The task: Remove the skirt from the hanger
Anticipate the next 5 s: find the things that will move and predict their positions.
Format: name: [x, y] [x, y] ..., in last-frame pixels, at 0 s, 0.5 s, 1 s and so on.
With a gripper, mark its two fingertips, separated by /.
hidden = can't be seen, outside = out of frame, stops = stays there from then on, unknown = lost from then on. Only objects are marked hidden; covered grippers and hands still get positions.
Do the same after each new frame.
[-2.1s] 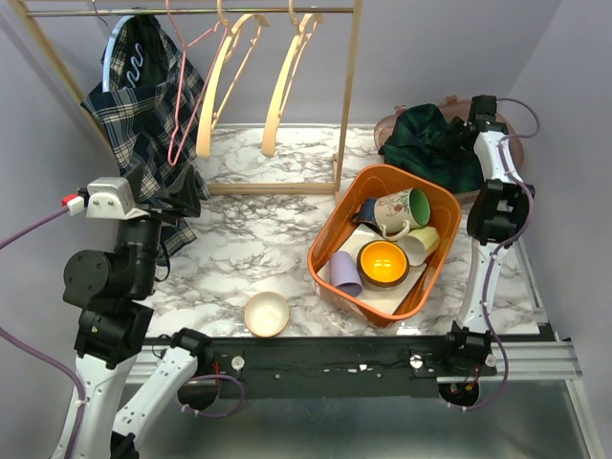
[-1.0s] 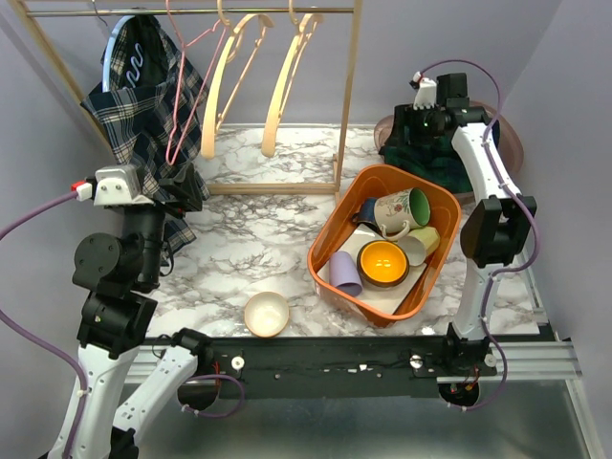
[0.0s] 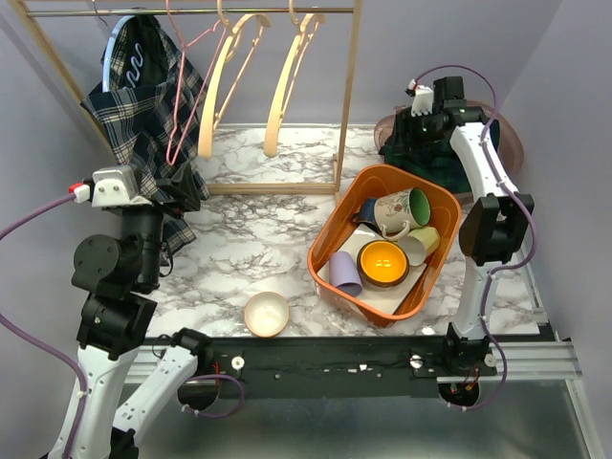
robot's left gripper: [142, 166]/[188, 162] [141, 166]/[187, 162] [130, 163]/[177, 154] [120, 154]/[167, 140] [104, 117]/[153, 108] [74, 110]/[116, 102] [86, 115]/[129, 108] [66, 111]/[116, 98] [93, 133]/[133, 124] [119, 120]/[129, 119] [115, 114]/[122, 113]
robot's right gripper: [390, 153]/[407, 150] [403, 152]/[403, 152] [438, 132]/[438, 132] [431, 143]/[446, 143] [431, 116]/[461, 121] [419, 142]/[445, 146] [414, 140]/[439, 143] [412, 141]/[437, 144] stops

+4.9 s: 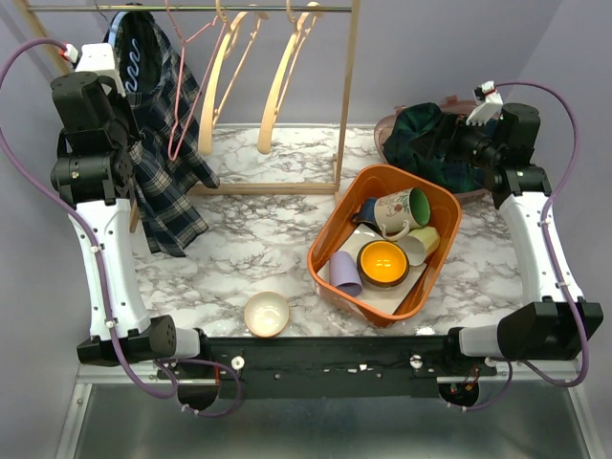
navy plaid skirt: [156, 134] [150, 150] [151, 151] [152, 153] [152, 148] [149, 141] [146, 150] [143, 159] [142, 156] [149, 161] [139, 179]
light blue hanger: [120, 54] [120, 64] [120, 66] [119, 66] [119, 64] [115, 57] [111, 61] [106, 68] [107, 65] [105, 69] [94, 88]
robot's left gripper: [118, 117]/[125, 117] [106, 102]/[114, 102] [104, 96]/[112, 95] [102, 88]/[110, 87] [106, 91]/[113, 90] [101, 85]/[109, 85] [96, 95]/[104, 94] [92, 102]/[100, 101] [94, 99]/[103, 98] [89, 104]/[98, 104] [78, 127]/[87, 126]
robot's right gripper: [409, 143]/[434, 144] [409, 143]/[435, 142] [409, 142]/[435, 142] [409, 143]/[435, 143] [409, 143]/[434, 143] [408, 144]/[433, 143] [408, 144]/[434, 143] [404, 144]/[430, 143] [401, 146]/[426, 143] [399, 147]/[424, 143] [394, 147]/[420, 143]

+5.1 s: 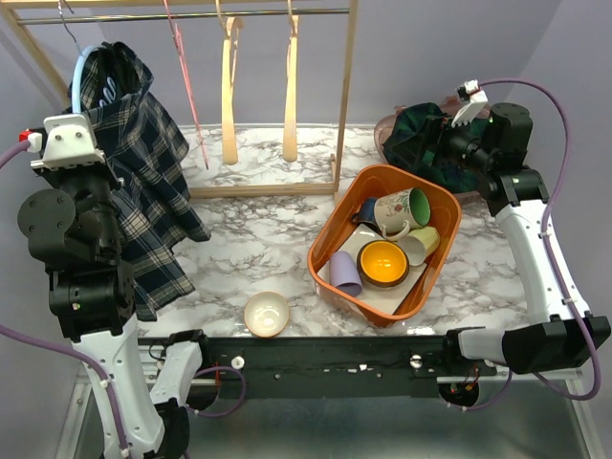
navy plaid skirt: [137, 183] [129, 204] [120, 196] [193, 229] [277, 273] [284, 266] [292, 260] [302, 263] [306, 256] [309, 248] [307, 235]
light blue hanger: [92, 92] [87, 111] [89, 108] [171, 150] [264, 214] [309, 200] [336, 203] [344, 206] [352, 200] [368, 194] [379, 181]
robot's left gripper: [78, 133]/[87, 132] [55, 167]/[65, 165] [62, 200]/[74, 200] [84, 272]/[95, 279] [143, 282]/[150, 291] [217, 230]/[221, 237] [238, 224]/[241, 231] [244, 215]/[246, 223] [240, 192]/[250, 230] [226, 194]/[248, 250] [220, 190]/[220, 190]
robot's right gripper: [393, 148]/[419, 143] [386, 159]/[405, 147] [394, 179]/[406, 151] [402, 186]/[410, 146] [424, 226]/[434, 169] [457, 256]/[466, 180] [391, 181]/[381, 143] [359, 199]/[342, 158] [351, 178]/[350, 175] [387, 177]/[387, 174] [418, 155]/[419, 152]

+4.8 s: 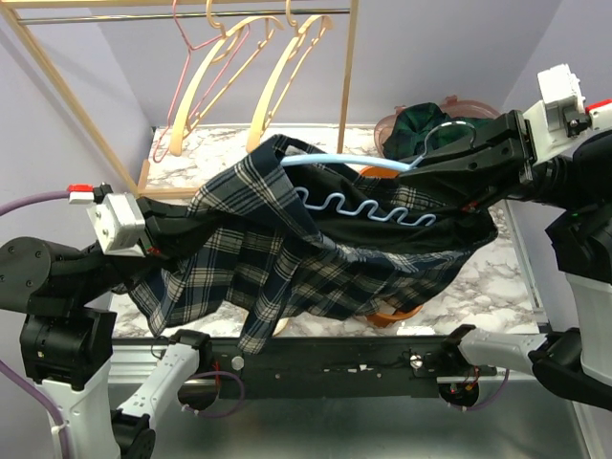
navy plaid skirt: [308, 241] [304, 226] [303, 217] [309, 228] [298, 225] [278, 232] [269, 250] [268, 256] [280, 239] [293, 225] [294, 225]
light blue hanger: [375, 186] [385, 174] [398, 161] [446, 124] [415, 124] [372, 139] [373, 145] [372, 179] [390, 185] [392, 198] [360, 245]
robot's left gripper: [233, 206]/[233, 206] [219, 177]/[219, 177] [209, 161]/[209, 161] [201, 161]/[201, 161] [233, 125]/[233, 125] [243, 153]/[243, 153] [238, 179]/[238, 179] [238, 191]/[238, 191] [250, 142]/[250, 142] [291, 135]/[291, 135] [298, 138]/[298, 138]
robot's right gripper: [400, 167]/[400, 164] [433, 156]/[434, 154] [437, 158]/[438, 155] [531, 152]/[533, 149] [471, 133]/[472, 130] [431, 136]/[432, 132] [395, 124]/[397, 121] [385, 150]/[386, 148] [459, 161]/[461, 159] [458, 203]/[459, 199] [422, 232]/[422, 228]

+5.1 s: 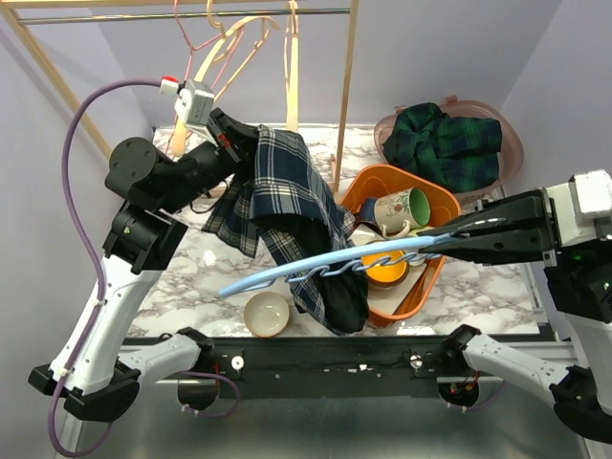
navy plaid skirt: [294, 225] [267, 237] [265, 248] [267, 258] [291, 246] [307, 250] [315, 259] [322, 266] stops
light blue hanger: [359, 257] [389, 182] [347, 167] [347, 189] [399, 164] [416, 165] [399, 194] [392, 219] [376, 233] [348, 232] [314, 195]
robot's left gripper: [295, 134]/[295, 134] [238, 154]/[238, 154] [237, 179]/[237, 179] [242, 186]/[242, 186] [297, 173]/[297, 173] [315, 177]/[332, 190] [290, 153]/[315, 182] [254, 165]/[280, 203] [247, 182]/[266, 232] [286, 218]/[288, 225] [245, 210]/[246, 212]
robot's right gripper: [418, 237]/[418, 233] [450, 176]/[451, 173] [362, 149]/[363, 146] [367, 169]/[368, 166] [417, 147]/[419, 145] [442, 153]/[443, 151] [433, 208]/[434, 205] [428, 213]/[429, 210] [387, 222]/[387, 219] [364, 215]/[364, 213] [407, 226]/[417, 181]

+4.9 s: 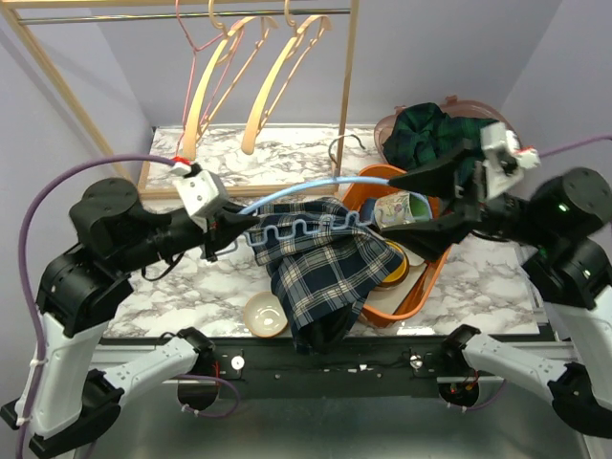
navy plaid skirt: [322, 266] [322, 266] [322, 266] [322, 267] [325, 265] [344, 249] [365, 231] [390, 202] [421, 157] [453, 121] [482, 104]
light blue hanger: [326, 208] [265, 139] [136, 84] [109, 80] [105, 80] [71, 89] [54, 102] [74, 139] [139, 106] [156, 87] [143, 76]
robot's left gripper: [258, 215]/[259, 217] [189, 187]/[190, 188] [114, 142]/[116, 143] [94, 139]/[96, 139] [102, 143]/[104, 143] [75, 137]/[77, 137] [40, 163]/[42, 163] [58, 191]/[61, 190] [133, 148]/[135, 148] [134, 124]/[136, 124] [125, 112]/[126, 112]
robot's right gripper: [383, 227]/[389, 181] [393, 186]/[418, 162] [321, 214]/[345, 193] [314, 249]/[328, 221] [328, 229]/[328, 229] [347, 194]/[347, 194] [398, 153]/[398, 153] [439, 115]/[439, 115] [472, 25]/[472, 25] outside outside

